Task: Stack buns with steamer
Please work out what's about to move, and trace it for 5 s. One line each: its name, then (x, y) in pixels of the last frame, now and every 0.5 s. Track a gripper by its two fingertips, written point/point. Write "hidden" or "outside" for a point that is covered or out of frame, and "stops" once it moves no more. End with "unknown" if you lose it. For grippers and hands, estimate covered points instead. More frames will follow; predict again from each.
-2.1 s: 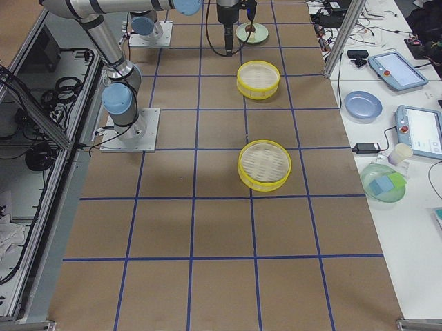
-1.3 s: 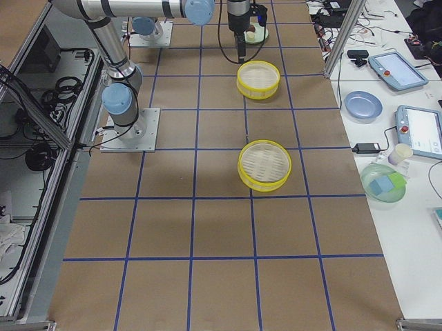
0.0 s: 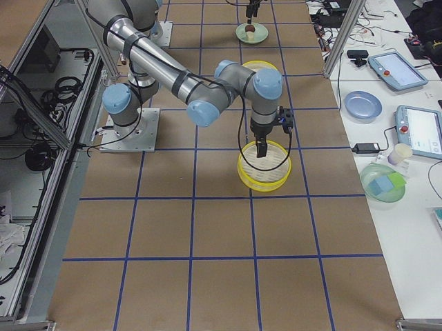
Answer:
yellow steamer basket: (264, 165) (261, 166) (258, 167) (254, 167) (256, 161) (259, 153) (260, 140) (261, 125) (262, 108) (263, 92) (262, 79)
white bun: (251, 35) (252, 34) (252, 33) (253, 32) (258, 35) (261, 42) (260, 59) hidden hidden hidden hidden
robot's left gripper: (255, 23)/(250, 28) (253, 31)/(248, 35) (251, 34)/(250, 35) (254, 29)/(254, 29) (259, 28)/(259, 28) (261, 41)/(262, 41) (260, 58)/(260, 58) (258, 63)/(261, 64) (256, 57)/(266, 59) (259, 39)/(269, 41) (256, 16)/(262, 22)
robot's right gripper: (260, 152)/(263, 171) (261, 175)/(264, 191) (260, 183)/(262, 193) (261, 188)/(261, 190) (264, 183)/(265, 185) (261, 170)/(261, 172) (262, 158)/(262, 160) (261, 147)/(261, 149) (259, 136)/(259, 137) (259, 107)/(259, 108) (254, 87)/(254, 88)

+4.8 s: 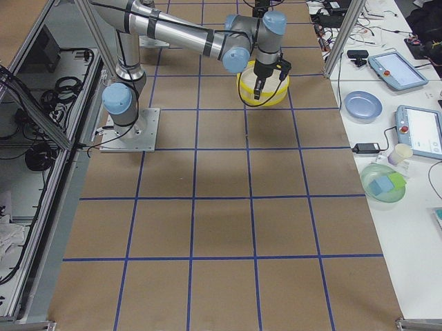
yellow steamer basket: (263, 83) (260, 73) stops
robot's left gripper: (258, 26)/(266, 29) (255, 11)/(258, 19) (249, 15)/(251, 23) (248, 23)/(249, 31) (248, 29)/(249, 33) (255, 26)/(255, 28) (260, 25)/(261, 26) (263, 24)/(264, 25) (263, 26)/(264, 26) (259, 40)/(260, 40) (258, 52)/(260, 52)
robot's right gripper: (256, 94)/(255, 95) (252, 82)/(252, 83) (252, 78)/(251, 79) (252, 81)/(251, 82) (252, 83)/(251, 84) (253, 82)/(252, 83) (253, 82)/(253, 83) (254, 82)/(253, 84) (259, 78)/(256, 85) (256, 62)/(249, 75) (239, 36)/(232, 49)

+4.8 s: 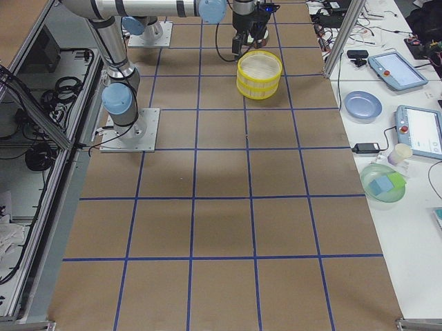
brown bun: (261, 41) (259, 48) (257, 53) (257, 57) stops
robot's left gripper: (258, 46)/(260, 47) (256, 54)/(261, 55) (253, 53)/(263, 55) (253, 49)/(263, 51) (251, 28)/(256, 34) outside/(250, 5) outside stops
robot's right gripper: (245, 47)/(238, 60) (238, 34)/(232, 47) (249, 39)/(246, 52) (247, 41)/(247, 54) (245, 40)/(245, 54) stops

